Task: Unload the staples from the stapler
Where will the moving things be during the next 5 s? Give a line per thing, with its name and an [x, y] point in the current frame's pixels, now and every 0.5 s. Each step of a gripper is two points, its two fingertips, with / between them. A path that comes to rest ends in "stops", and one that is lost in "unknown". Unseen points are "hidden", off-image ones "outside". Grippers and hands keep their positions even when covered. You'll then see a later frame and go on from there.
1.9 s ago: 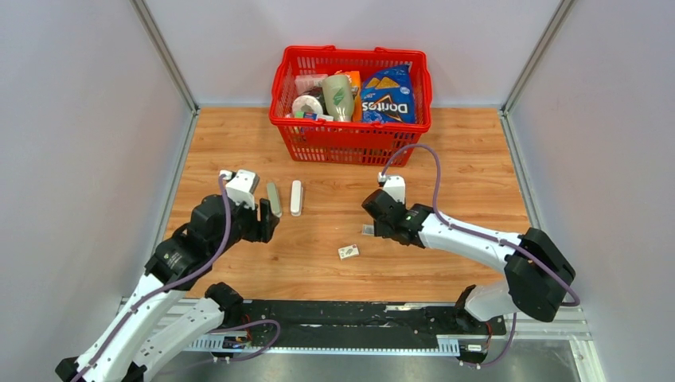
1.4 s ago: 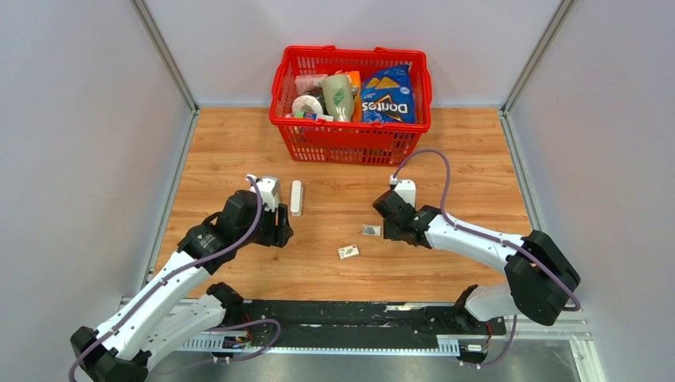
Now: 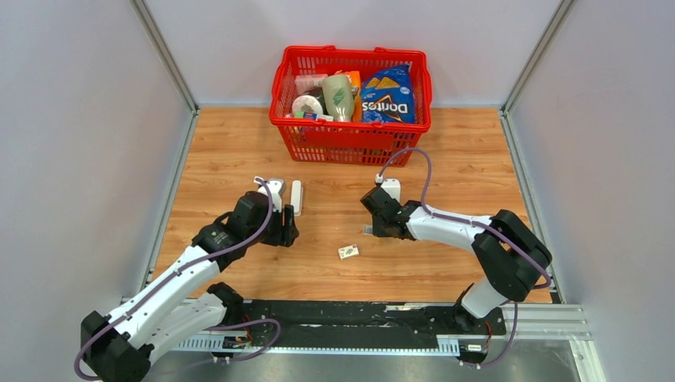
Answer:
small tray of grey staples: [370, 230] [372, 231] [373, 234] [374, 239] [374, 243] [373, 244] [370, 245] [366, 247] stops
robot's left gripper: [281, 230]/[298, 233] [282, 235]/[299, 238] [292, 242]/[306, 245] [308, 249]/[308, 249] [318, 255]/[318, 255] [335, 259]/[335, 259] [341, 257]/[341, 257] stops
robot's right gripper: [380, 229]/[382, 229] [380, 228]/[380, 228] [379, 232]/[379, 232] [383, 236]/[383, 236] [382, 238]/[382, 238] [380, 240]/[380, 240] [378, 240]/[378, 240] [376, 242]/[376, 242] [374, 237]/[374, 237] [373, 238]/[373, 238] [374, 245]/[374, 245]

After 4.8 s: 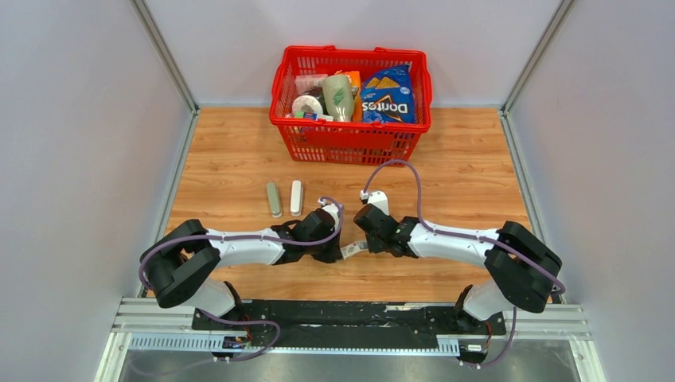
robot's right gripper: [373, 241]/[373, 241] [373, 246]/[373, 246] [372, 248]/[372, 248] [372, 250]/[372, 250] [371, 251]/[371, 251] [371, 251]/[371, 251] [371, 251]/[371, 251] [370, 251]/[375, 251] [378, 248]/[378, 248] [380, 256]/[380, 256] [373, 256]/[373, 256]

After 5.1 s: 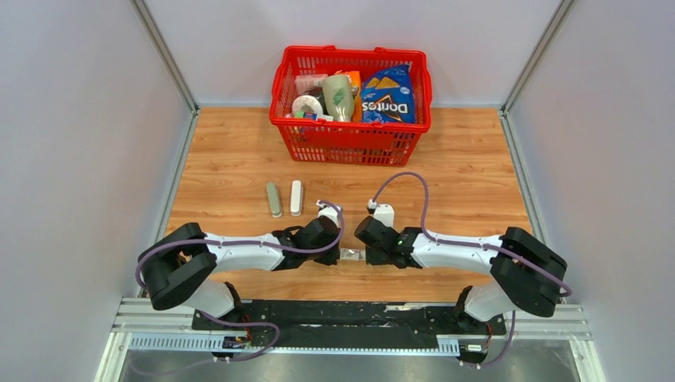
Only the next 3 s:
robot's left gripper: [339, 256]/[339, 256] [339, 256]/[339, 256] [339, 256]/[339, 256] [320, 257]/[324, 258] [299, 231]/[322, 239] [288, 211]/[313, 220] [272, 201]/[298, 210]
robot's right gripper: [369, 256]/[369, 256] [360, 257]/[360, 257] [360, 256]/[360, 256] [368, 240]/[378, 240] [373, 224]/[406, 221] [386, 204]/[421, 202] [392, 184]/[429, 184]

